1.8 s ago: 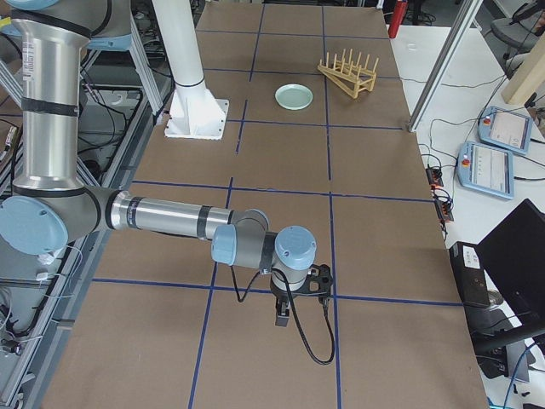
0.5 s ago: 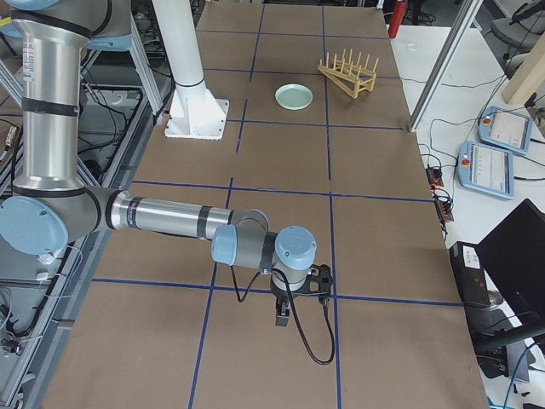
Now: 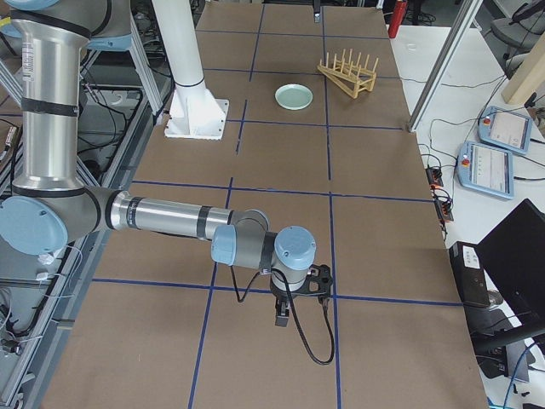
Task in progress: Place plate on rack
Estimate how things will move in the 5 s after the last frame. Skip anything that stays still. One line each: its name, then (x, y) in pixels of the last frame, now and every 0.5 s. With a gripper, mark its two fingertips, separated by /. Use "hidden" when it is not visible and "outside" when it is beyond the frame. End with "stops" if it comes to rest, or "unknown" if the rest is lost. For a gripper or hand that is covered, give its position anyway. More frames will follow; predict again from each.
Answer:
pale green plate: (294, 96) (294, 96) (294, 96) (294, 96) (294, 96) (294, 96) (296, 91) (308, 67) (324, 35) (339, 5) (347, 15)
robot's left gripper: (314, 29)/(315, 34) (305, 60)/(307, 68) (292, 92)/(293, 104) (291, 104)/(291, 115) (291, 107)/(291, 116) (291, 111)/(291, 115) (295, 106)/(295, 106) (312, 62)/(312, 62) (333, 4)/(334, 4) outside (341, 5)/(341, 4)

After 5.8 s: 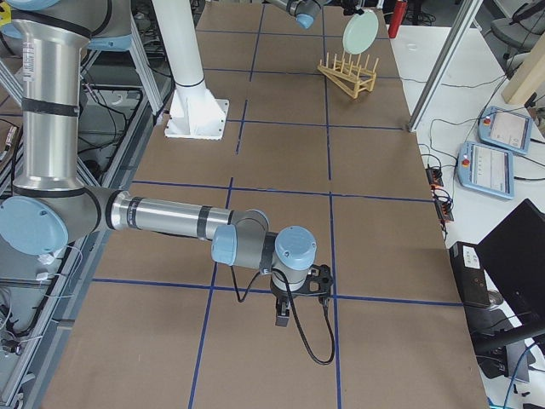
pale green plate: (360, 32) (362, 37) (364, 40) (366, 42) (365, 46) (365, 51) (364, 56) (365, 61) stops
robot's left gripper: (362, 19)/(362, 19) (364, 25)/(364, 25) (366, 29)/(366, 29) (368, 31)/(368, 31) (370, 34)/(370, 34) (368, 42)/(368, 41) (367, 46)/(367, 46) (366, 48)/(367, 45) (363, 51)/(368, 40) (366, 39)/(369, 35) (355, 19)/(355, 22)

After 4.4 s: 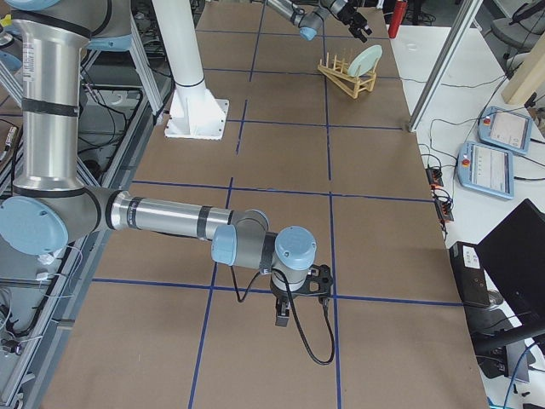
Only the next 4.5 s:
robot's left gripper: (366, 44)/(370, 38) (359, 24)/(360, 25) (349, 11)/(347, 19) (340, 9)/(334, 19) (324, 10)/(321, 19) (317, 1)/(316, 9) outside/(309, 3) outside/(305, 3) stops

